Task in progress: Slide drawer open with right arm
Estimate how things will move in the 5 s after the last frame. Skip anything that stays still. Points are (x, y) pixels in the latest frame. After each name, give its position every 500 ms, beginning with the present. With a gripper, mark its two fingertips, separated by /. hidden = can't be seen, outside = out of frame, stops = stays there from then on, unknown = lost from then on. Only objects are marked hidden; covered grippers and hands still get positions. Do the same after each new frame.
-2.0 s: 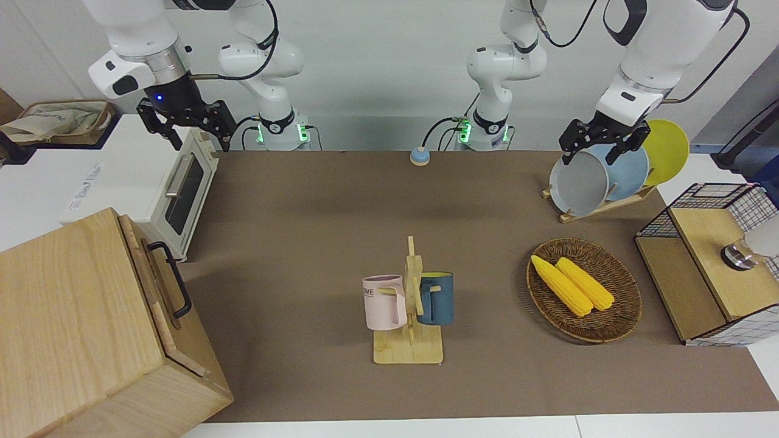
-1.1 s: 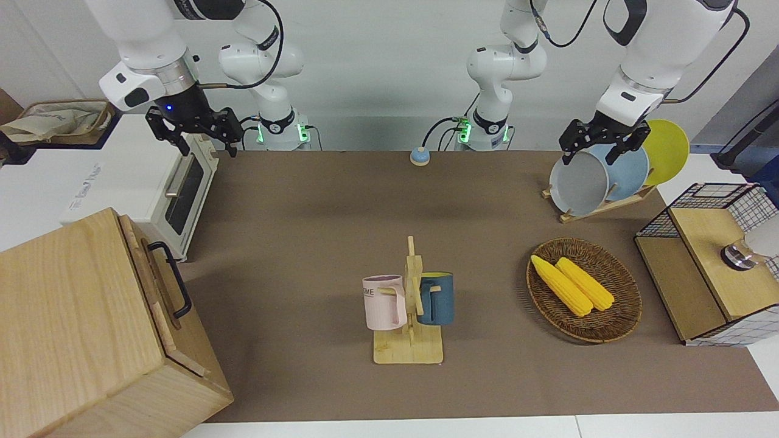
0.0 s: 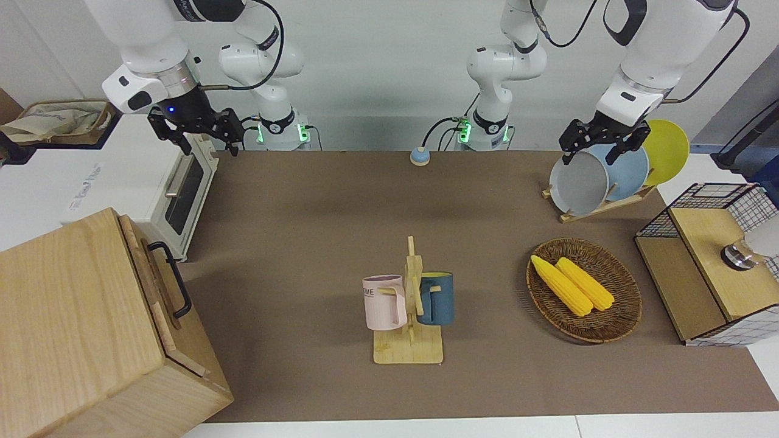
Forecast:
robot's right gripper: (203, 151)/(248, 151) (212, 145)/(259, 150) (211, 142)/(257, 156) (209, 157)/(250, 176) (215, 175)/(248, 198) (211, 204)/(235, 228) (186, 227)/(209, 251) (174, 246)/(194, 269) (162, 262)/(184, 282) (166, 277)/(174, 283) (170, 279)/(174, 282)

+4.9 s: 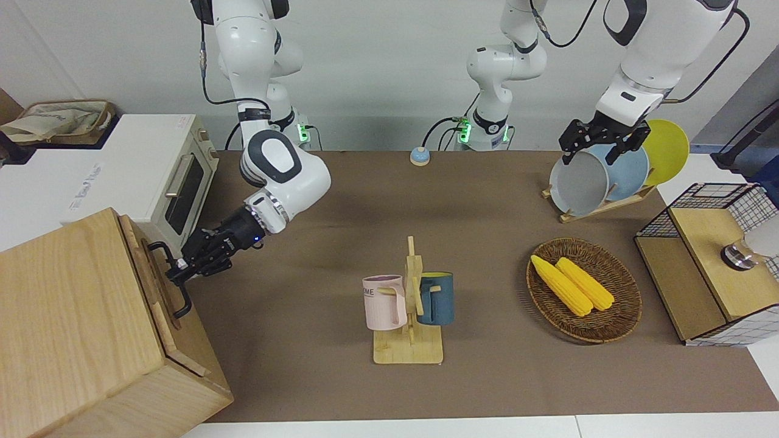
wooden drawer with black handle: (97, 327) (128, 312) (159, 296) (184, 284) (194, 279) (206, 273) (217, 268) stops
small green box: hidden hidden hidden (222, 252) (233, 246) (246, 240) (256, 236) stops
robot's right gripper: (169, 279)/(174, 282) (185, 272)/(188, 276) (226, 252)/(230, 256) (262, 235)/(264, 239) (277, 228)/(280, 232) (286, 224)/(288, 228) (297, 219)/(299, 223) (298, 219)/(300, 224) (305, 214)/(313, 234) (312, 210)/(321, 232) (334, 194)/(353, 214)

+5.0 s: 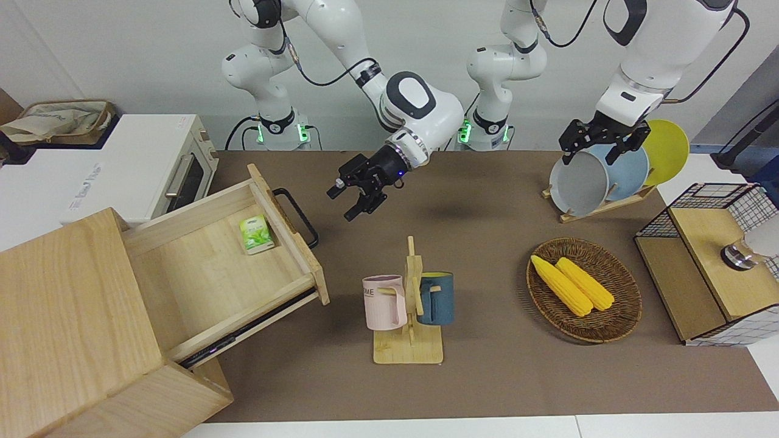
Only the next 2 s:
robot's right gripper: (334, 194)/(353, 214) (330, 179)/(365, 192) (293, 155)/(336, 163) (248, 147)/(293, 150) (209, 155)/(253, 154)

